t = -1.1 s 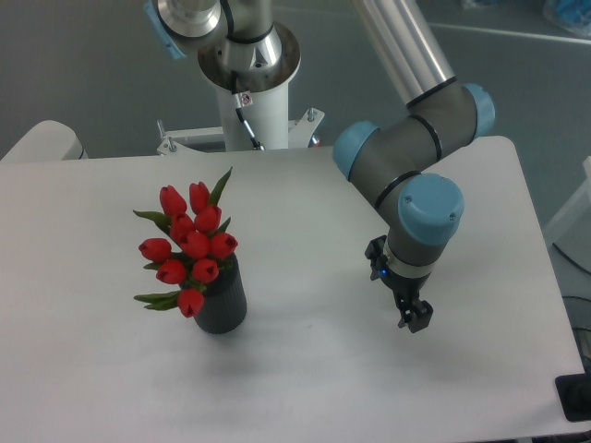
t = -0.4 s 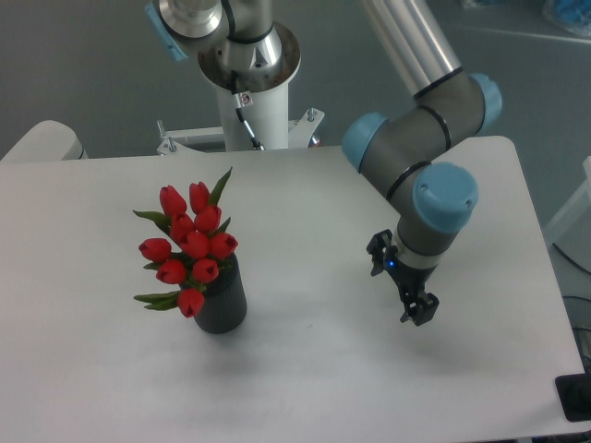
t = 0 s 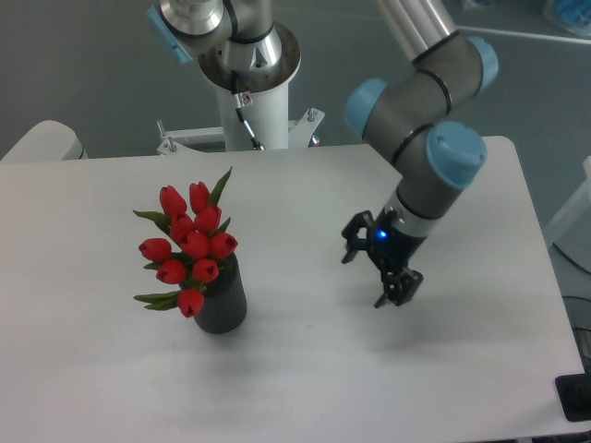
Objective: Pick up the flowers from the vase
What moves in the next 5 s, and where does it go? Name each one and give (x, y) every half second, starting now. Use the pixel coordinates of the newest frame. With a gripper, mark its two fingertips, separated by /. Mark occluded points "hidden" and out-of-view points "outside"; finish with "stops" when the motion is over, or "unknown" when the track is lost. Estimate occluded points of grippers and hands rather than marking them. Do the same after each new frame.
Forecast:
red tulip bouquet: (188, 247) (188, 247) (188, 247) (186, 247) (183, 246) (182, 246) (178, 246) (174, 246) (171, 251) (174, 251) (188, 233)
gripper: (377, 301)/(346, 261) (316, 285)/(282, 245) (279, 267)/(240, 225) (237, 272)/(199, 227) (238, 278)/(201, 233) (231, 282)/(195, 236) (210, 285)/(176, 238) (196, 286)/(164, 237) (174, 267)/(172, 266) (179, 264)/(179, 264) (187, 252)/(187, 252)

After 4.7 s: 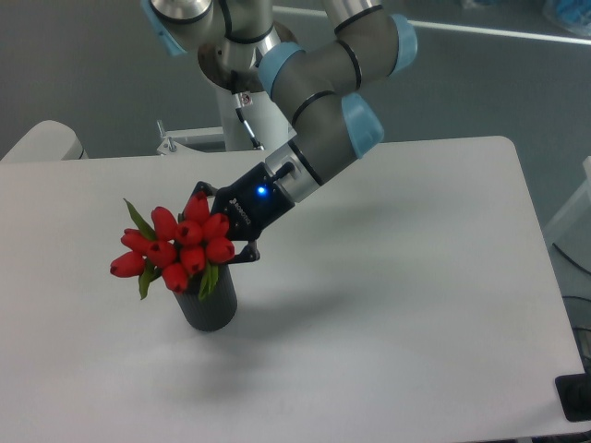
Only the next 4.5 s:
red tulip bouquet: (177, 247) (196, 222) (203, 193) (213, 168) (224, 154) (260, 159) (346, 214) (384, 276) (391, 305) (395, 324)
gripper: (180, 260)/(180, 260) (197, 242)/(197, 242) (203, 214)/(203, 214) (210, 197)/(210, 197) (216, 188)/(216, 188) (240, 188)/(240, 188) (335, 248)/(335, 248) (386, 296)/(386, 296) (408, 310)/(408, 310) (417, 307)/(417, 307)

